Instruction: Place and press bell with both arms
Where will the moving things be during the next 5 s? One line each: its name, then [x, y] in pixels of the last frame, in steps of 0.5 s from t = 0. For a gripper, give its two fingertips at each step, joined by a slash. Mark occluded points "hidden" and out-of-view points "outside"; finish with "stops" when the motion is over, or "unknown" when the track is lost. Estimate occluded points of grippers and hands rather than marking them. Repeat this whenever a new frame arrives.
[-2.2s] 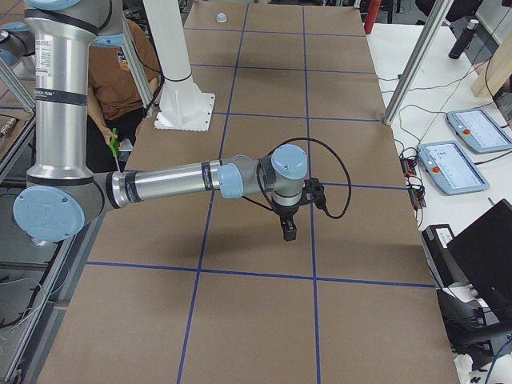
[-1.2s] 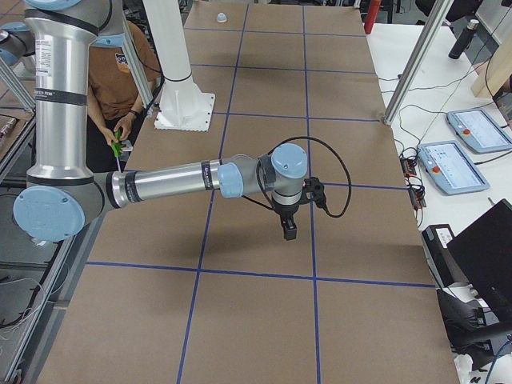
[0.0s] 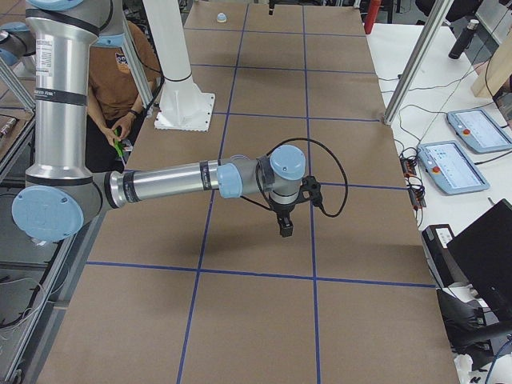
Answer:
robot's left gripper: [272, 10]/[270, 16] [254, 11]/[252, 16] [242, 10]/[240, 17] [234, 11]/[232, 18] [229, 12]/[227, 19] [226, 12]/[224, 19] [224, 13]/[222, 19] stops
robot's right gripper: [276, 208]/[283, 233] [276, 207]/[284, 231] [277, 205]/[285, 229] [278, 203]/[286, 227] [279, 201]/[289, 225] [280, 197]/[291, 220] [280, 195]/[291, 218] [280, 193]/[291, 216] [276, 191]/[288, 214] stops

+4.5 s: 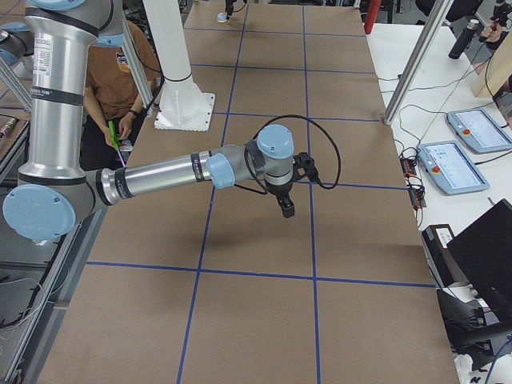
small blue and white bell: [222, 18] [222, 18] [222, 18] [222, 18] [222, 18] [221, 18] [221, 19] [221, 19] [234, 35] [253, 50] [275, 76]
robot's left gripper: [225, 14]/[226, 21] [222, 15]/[223, 21] [221, 17]/[222, 23] [222, 18]/[222, 24] [221, 17]/[222, 24] [220, 17]/[220, 23] [217, 16]/[217, 21] [218, 20]/[218, 23] [229, 34]/[230, 37] [249, 52]/[252, 55] [272, 71]/[275, 75]

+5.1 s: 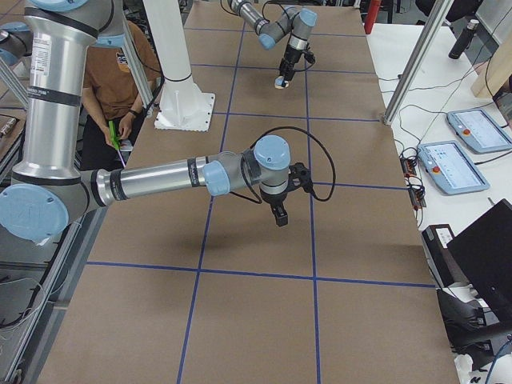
small blue and white bell: [281, 82] [282, 107] [281, 111] [279, 113] stops
robot's left gripper: [276, 79]/[279, 84] [280, 106]/[283, 113] [279, 110]/[281, 119] [277, 110]/[279, 119] [277, 111]/[279, 119] [277, 111]/[279, 119] [277, 108]/[280, 120] [283, 97]/[286, 108] [285, 69]/[288, 77] [284, 47]/[286, 54] [281, 39]/[282, 46]
robot's right gripper: [270, 198]/[280, 221] [270, 199]/[279, 222] [269, 197]/[279, 220] [269, 197]/[279, 221] [269, 197]/[279, 221] [269, 198]/[278, 221] [269, 198]/[278, 222] [282, 178]/[286, 201] [288, 132]/[289, 151] [274, 107]/[272, 119] [273, 107]/[273, 107]

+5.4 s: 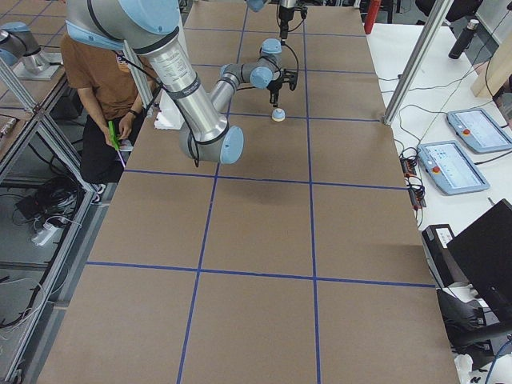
robot's left gripper: [280, 39]/[281, 46] [280, 39]/[281, 47] [280, 39]/[281, 47] [280, 39]/[281, 46] [282, 28]/[281, 35] [283, 6]/[279, 14] outside/[276, 2] outside outside stops
robot's right gripper: [275, 107]/[275, 107] [276, 110]/[276, 110] [277, 112]/[277, 112] [285, 114]/[285, 114] [291, 142]/[291, 142] [285, 198]/[285, 198] [269, 234]/[269, 235] [263, 230]/[266, 249] [261, 226]/[266, 253] stops

